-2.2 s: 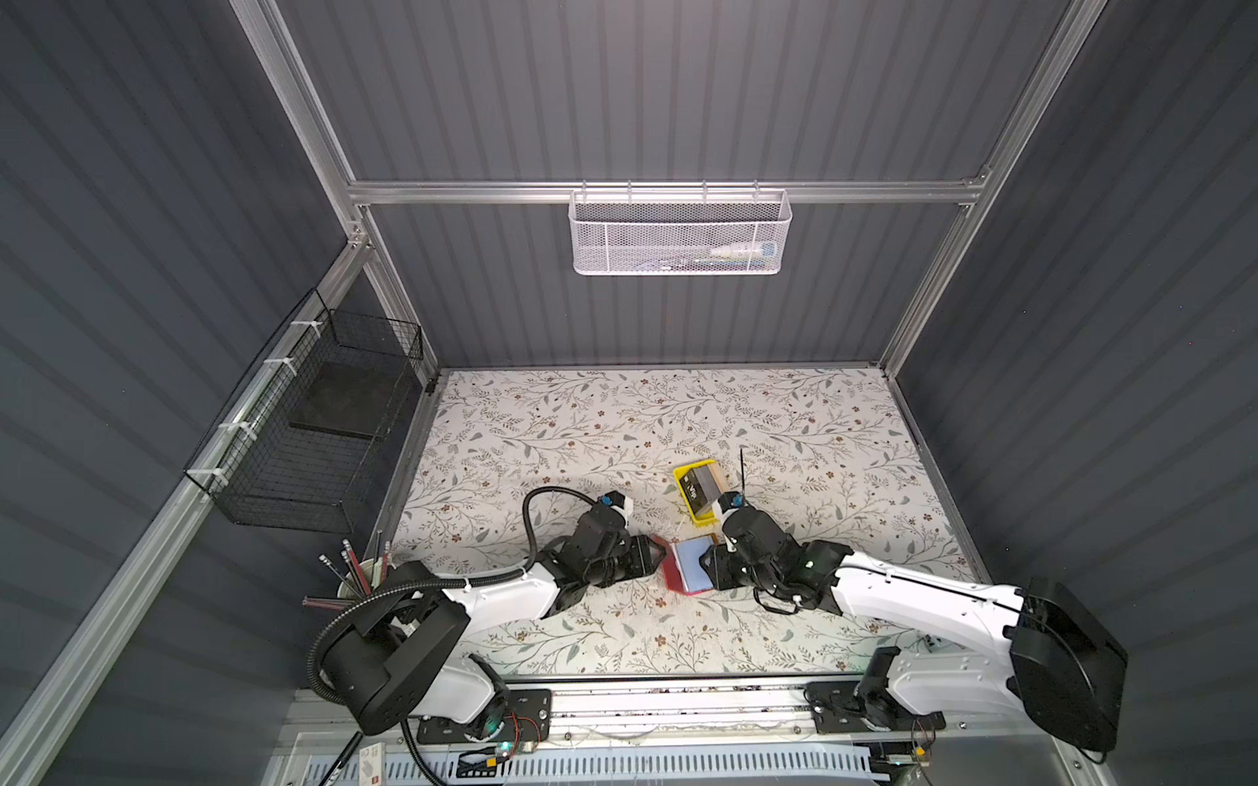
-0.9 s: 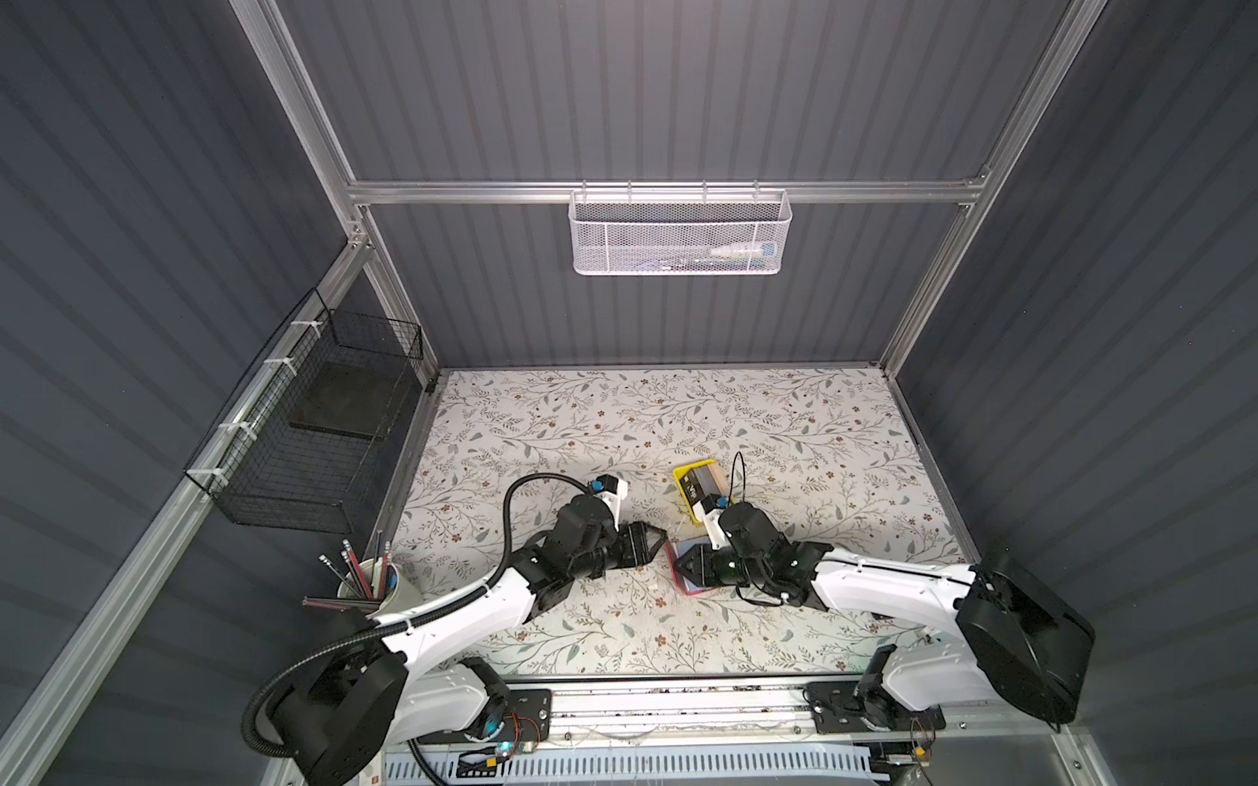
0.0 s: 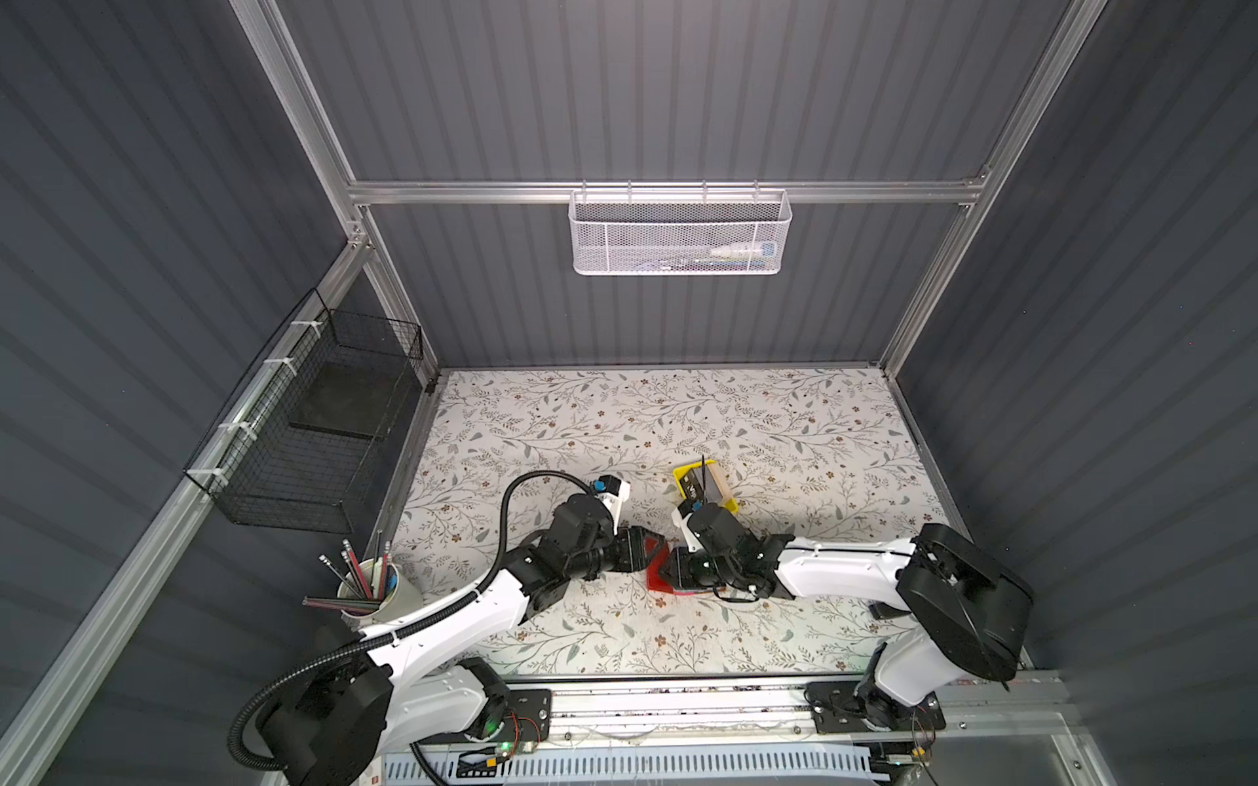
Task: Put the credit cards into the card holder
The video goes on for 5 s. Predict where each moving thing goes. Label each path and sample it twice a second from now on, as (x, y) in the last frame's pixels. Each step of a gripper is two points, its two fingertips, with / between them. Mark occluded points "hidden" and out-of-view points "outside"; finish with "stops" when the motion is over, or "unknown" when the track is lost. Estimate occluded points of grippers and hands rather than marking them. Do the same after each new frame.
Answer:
robot's left gripper: (644, 541)/(663, 541) (648, 552)/(663, 551) (654, 560)/(665, 558) (651, 564)/(661, 562) stops
robot's right gripper: (658, 574)/(664, 574) (660, 573)/(667, 574) (664, 572)/(672, 573) (680, 565)/(695, 566) (695, 549)/(735, 553) (692, 545)/(730, 546) (663, 565)/(699, 565) (663, 563)/(699, 568) (663, 561)/(697, 565) (667, 564)/(702, 569) (674, 562)/(711, 568)

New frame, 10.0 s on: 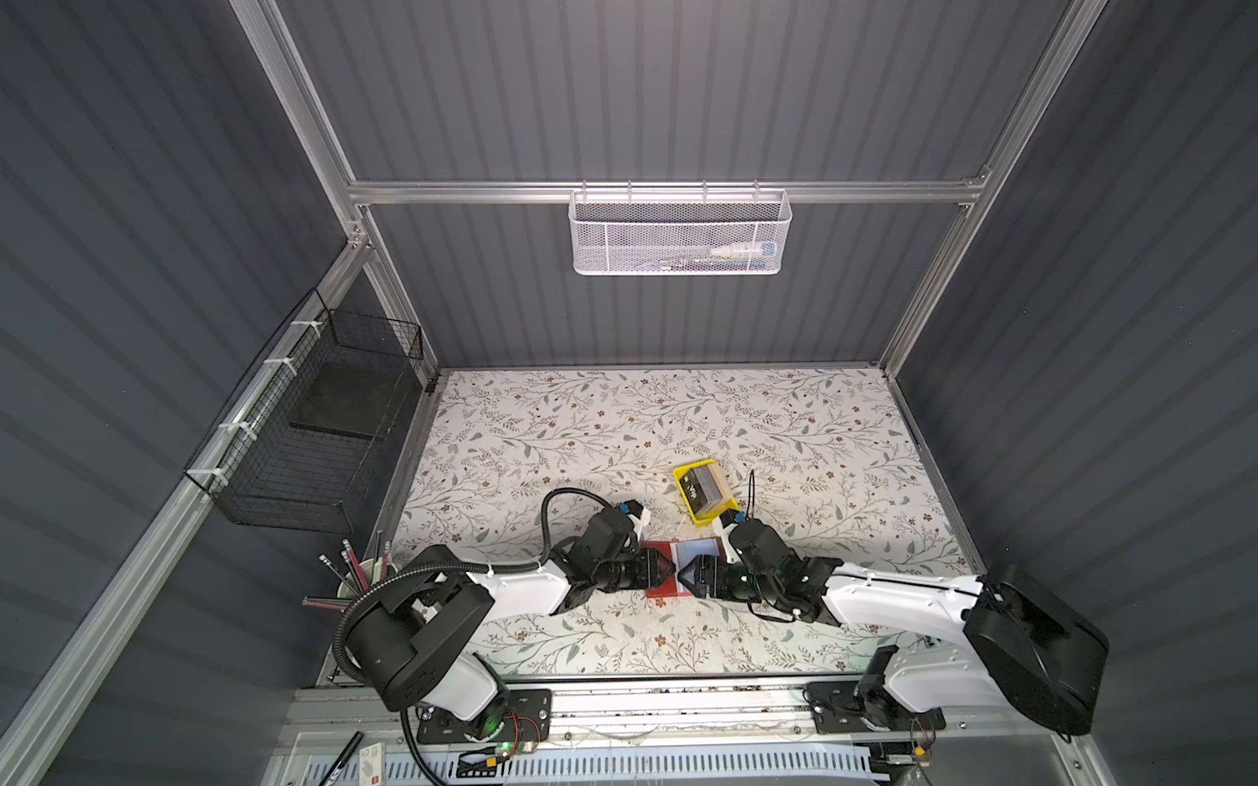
robot's left gripper: (660, 569)/(673, 568) (654, 563)/(668, 561) (658, 563)/(671, 561) (663, 574)/(676, 574) (664, 573)/(677, 572) (661, 573)/(675, 573) (661, 572)/(675, 572) (659, 574)/(673, 573) (660, 571)/(673, 571) (664, 547)/(679, 548) (666, 532)/(682, 532)
robot's right gripper: (680, 577)/(710, 581) (686, 564)/(717, 568) (684, 554)/(714, 560) (686, 557)/(716, 562) (690, 571)/(719, 576) (692, 572)/(721, 577) (692, 572)/(721, 577) (692, 573)/(721, 578) (695, 572)/(725, 577) (697, 546)/(731, 549) (713, 512)/(750, 514)

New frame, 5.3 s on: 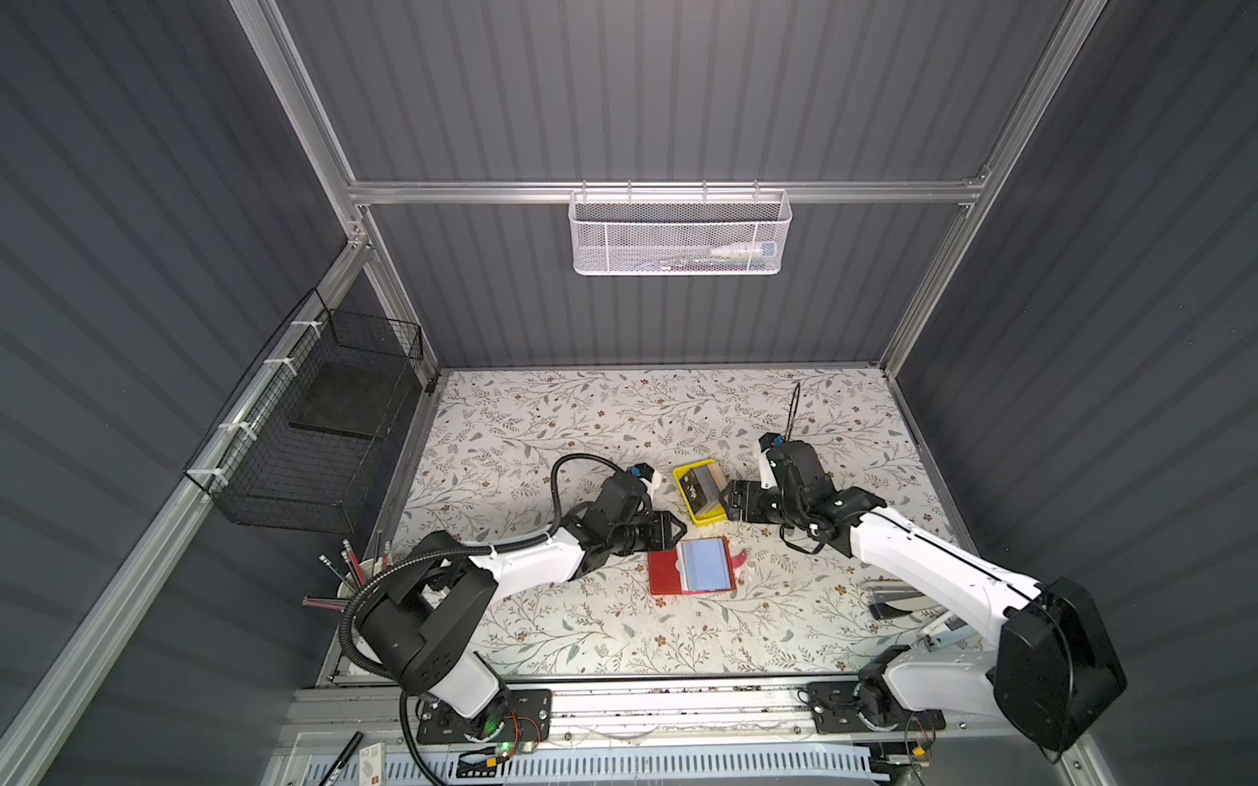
robot's left gripper: (669, 529)/(684, 528) (674, 509)/(688, 507) (673, 505)/(688, 502) (671, 505)/(686, 503) (671, 503)/(685, 501) (668, 504)/(683, 502) (668, 505)/(683, 502) (667, 503)/(682, 501) (669, 503)/(682, 501) (677, 500)/(685, 498) (678, 496)/(685, 494)
robot's right gripper: (720, 498)/(757, 500) (703, 482)/(740, 482) (699, 484)/(734, 484) (694, 489)/(726, 489) (692, 488)/(721, 488) (691, 493)/(720, 493) (687, 497)/(714, 497) (682, 508)/(709, 507) (683, 507)/(717, 507) stops

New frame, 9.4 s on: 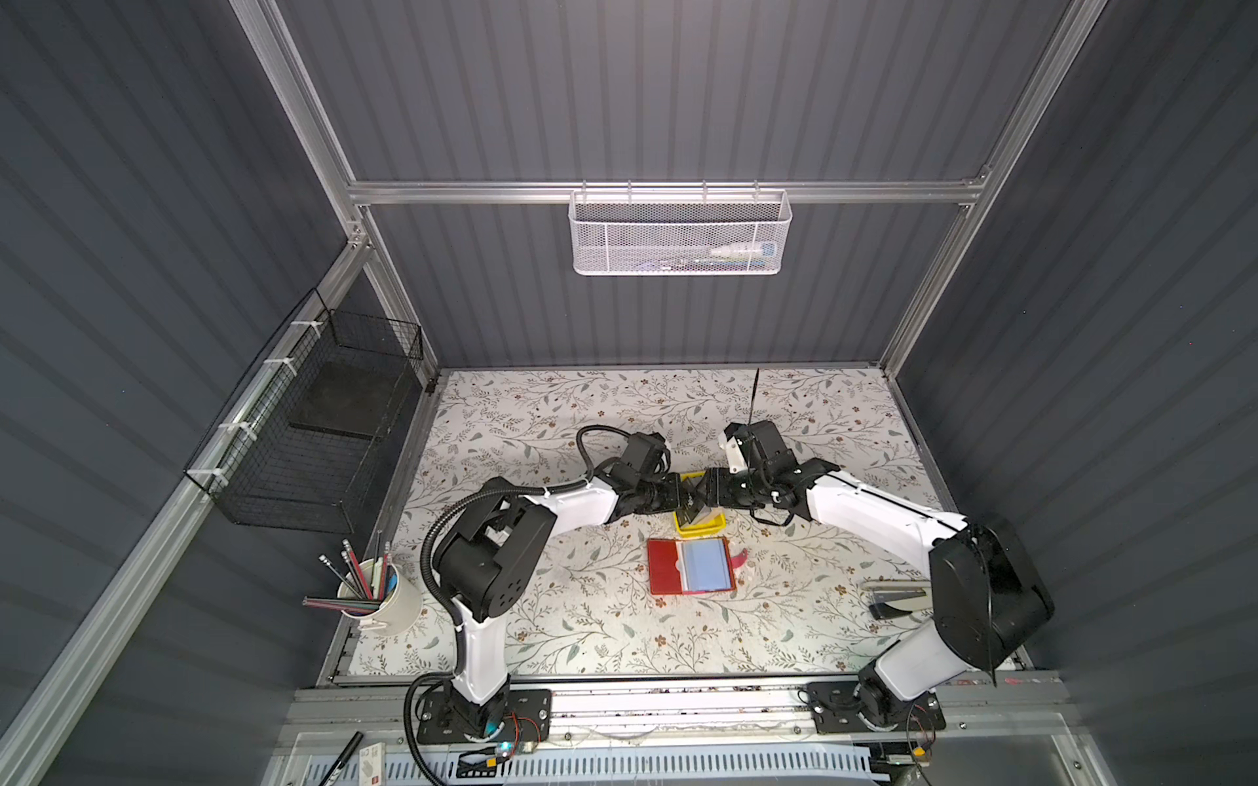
black credit card: (688, 503) (688, 503) (688, 503) (688, 502) (692, 507) (700, 518) (708, 530) stops
robot's left gripper: (682, 498)/(688, 497) (682, 498)/(688, 497) (682, 498)/(688, 497) (682, 498)/(688, 497) (679, 499)/(687, 498) (672, 516)/(684, 516) (673, 535)/(683, 535) (687, 538)/(696, 538) (693, 535)/(699, 534) (701, 539)/(705, 538) (704, 533)/(705, 533)
robot's right gripper: (695, 491)/(718, 493) (695, 500)/(706, 502) (696, 500)/(702, 501) (697, 501)/(698, 502) (699, 500)/(699, 500) (709, 517)/(710, 517) (720, 537)/(720, 537) stops

